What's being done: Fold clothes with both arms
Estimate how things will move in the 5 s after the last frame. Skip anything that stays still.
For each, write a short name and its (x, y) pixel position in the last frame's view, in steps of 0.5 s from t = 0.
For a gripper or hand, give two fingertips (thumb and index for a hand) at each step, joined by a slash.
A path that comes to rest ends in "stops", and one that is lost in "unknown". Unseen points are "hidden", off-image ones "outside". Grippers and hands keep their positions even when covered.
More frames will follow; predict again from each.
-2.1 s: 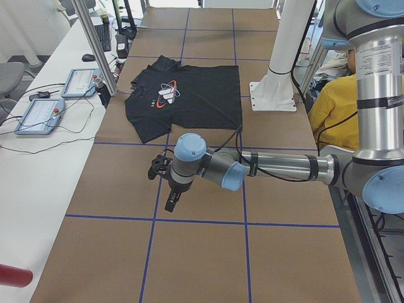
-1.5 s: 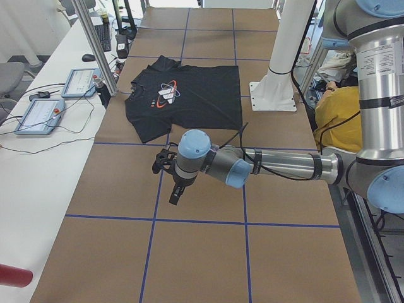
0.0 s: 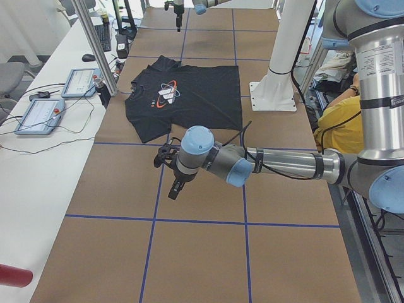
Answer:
hand on the left: outside outside outside outside (356, 76)/(359, 73) (353, 74)/(356, 72) (348, 72)/(352, 70) (347, 72)/(352, 70) (350, 75)/(354, 73) stops
robot's left gripper: (173, 195)/(184, 176) (173, 195)/(183, 176) (173, 194)/(183, 175) (172, 193)/(183, 175) (172, 193)/(183, 174) (172, 193)/(183, 174) (172, 193)/(183, 175) (173, 194)/(183, 175) (172, 193)/(183, 175) (172, 192)/(183, 174) (163, 180)/(175, 162)
robot's right gripper: (172, 38)/(175, 34) (163, 47)/(166, 42) (159, 52)/(163, 47) (159, 55)/(162, 50) (160, 57)/(163, 52) (161, 56)/(162, 54) (160, 54)/(160, 54) (164, 61)/(164, 61) (162, 72)/(162, 72) (162, 75)/(162, 75) (160, 78)/(162, 75)

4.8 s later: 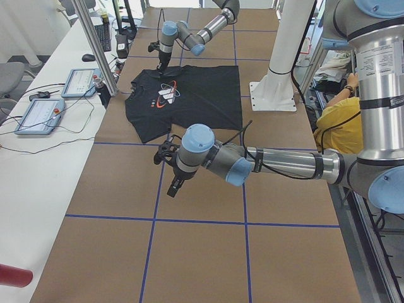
hand on the left: (352, 75)/(356, 73) outside outside outside (364, 59)/(371, 56) (366, 60)/(372, 57) (367, 61)/(373, 58) (367, 62)/(373, 59) (365, 63)/(371, 60) (364, 62)/(370, 59) (364, 60)/(370, 56)
robot's left gripper: (168, 188)/(180, 170) (155, 158)/(164, 141) (148, 141)/(156, 126) (142, 140)/(149, 129) (140, 144)/(146, 135) (140, 143)/(145, 136) (140, 143)/(144, 137) (142, 138)/(142, 138) (149, 114)/(149, 114) (154, 100)/(154, 100) (148, 97)/(148, 97)
robot's right gripper: (161, 77)/(161, 76) (163, 76)/(168, 71) (179, 65)/(184, 61) (186, 59)/(191, 55) stops

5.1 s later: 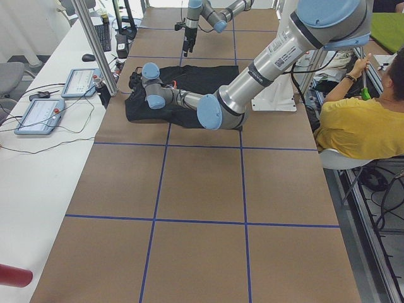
hand on the left: (364, 59)/(370, 56) (364, 60)/(369, 56) (364, 61)/(369, 57) (358, 67)/(363, 63) (346, 76)/(351, 73) (335, 85)/(340, 82) (332, 87)/(336, 84) (330, 90)/(333, 86) outside outside outside
hand on the right: outside outside outside outside outside (354, 55)/(356, 49) (343, 75)/(343, 70) (333, 92)/(331, 89) (341, 88)/(338, 85) (340, 88)/(336, 87) (340, 89)/(335, 87)
robot's left gripper: (148, 97)/(148, 97) (149, 97)/(150, 94) (156, 100)/(160, 86) (171, 103)/(174, 88) (174, 98)/(178, 82) (174, 97)/(178, 81) (176, 99)/(180, 83) (178, 102)/(181, 86) (192, 113)/(190, 97) (225, 125)/(219, 111) (240, 130)/(234, 118)
robot's right gripper: (186, 56)/(191, 52) (186, 56)/(191, 52) (192, 59)/(198, 55) (216, 59)/(223, 55) (231, 64)/(238, 61) (235, 67)/(241, 64) (236, 67)/(239, 66) (238, 65)/(238, 65) (243, 62)/(243, 62) stops

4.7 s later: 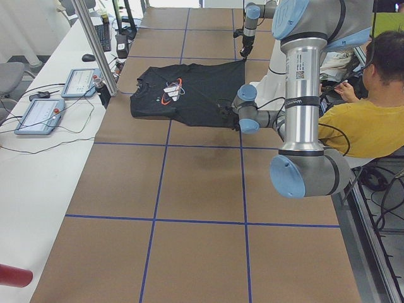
hand on the right: (340, 88)/(335, 87) (339, 90)/(334, 88) (339, 90)/(334, 88) (338, 91)/(334, 88) (338, 91)/(334, 89) (338, 91)/(334, 89) (340, 92)/(336, 89) (343, 90)/(340, 87) (347, 89)/(344, 85) stops
robot's left gripper: (232, 128)/(226, 115) (243, 131)/(238, 120) (246, 132)/(242, 123) (246, 131)/(243, 124) (248, 131)/(244, 124) (248, 131)/(245, 125) (247, 130)/(245, 126) (245, 128)/(245, 128) (244, 121)/(244, 121) (246, 109)/(246, 109) (244, 94)/(244, 94)
robot's right gripper: (245, 61)/(245, 61) (244, 60)/(244, 60) (244, 59)/(244, 59) (245, 58)/(245, 58) (245, 58)/(245, 58) (245, 58)/(245, 58) (245, 58)/(245, 58) (245, 58)/(245, 58) (245, 56)/(245, 56) (247, 53)/(247, 53) (242, 49)/(242, 49)

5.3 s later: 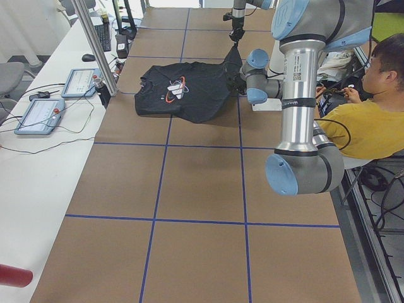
black T-shirt: (189, 88) (180, 90) (174, 90) (172, 90) (170, 90) stops
robot's left gripper: (235, 89)/(235, 89) (207, 89)/(207, 89) (180, 96)/(180, 96) (166, 99)/(166, 99) (151, 102)/(151, 102) (144, 111)/(144, 111) (142, 117)/(142, 114) (142, 117)/(139, 106) (142, 113)/(139, 102) stops
robot's right gripper: (236, 46)/(236, 46) (215, 41)/(215, 41) (194, 39)/(194, 39) (178, 39)/(178, 39) (167, 45)/(167, 45) (163, 52)/(163, 52) (160, 54)/(162, 53) (158, 53)/(168, 49) (180, 54)/(190, 53) (189, 60)/(199, 59) (192, 62)/(201, 61)

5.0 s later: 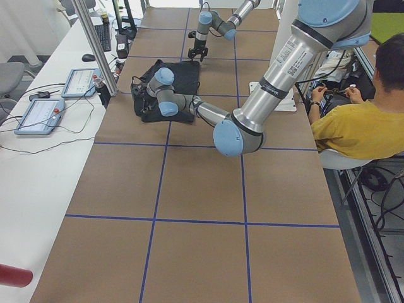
black T-shirt: (169, 92) (169, 92) (178, 89) (189, 86) (200, 83) stops
hand on the left: (323, 92)/(326, 88) (322, 92)/(325, 88) (322, 92)/(325, 88) (323, 92)/(326, 88) (323, 92)/(326, 88) (325, 96)/(328, 93) (327, 101)/(330, 99) (330, 102)/(333, 100) (334, 95)/(339, 92) (339, 89)/(344, 86) (345, 90)/(345, 86)
hand on the right: (348, 92)/(345, 88) (347, 92)/(344, 88) (347, 92)/(344, 88) (347, 92)/(345, 88) (348, 92)/(345, 88) outside outside outside outside (345, 85)/(346, 79) (351, 90)/(351, 86)
robot's left gripper: (142, 111)/(140, 100) (142, 111)/(140, 100) (143, 111)/(140, 99) (148, 99)/(146, 88) (160, 94)/(157, 82) (174, 99)/(171, 87) (192, 113)/(189, 103) (198, 117)/(194, 107) (197, 117)/(194, 109) (195, 117)/(194, 113) (185, 109)/(185, 109)
robot's right gripper: (192, 62)/(201, 61) (195, 63)/(199, 63) (199, 61)/(199, 61) (219, 56)/(220, 56) (250, 61)/(253, 58) (247, 58)/(255, 51) (215, 57)/(225, 53) (202, 56)/(213, 53) stops

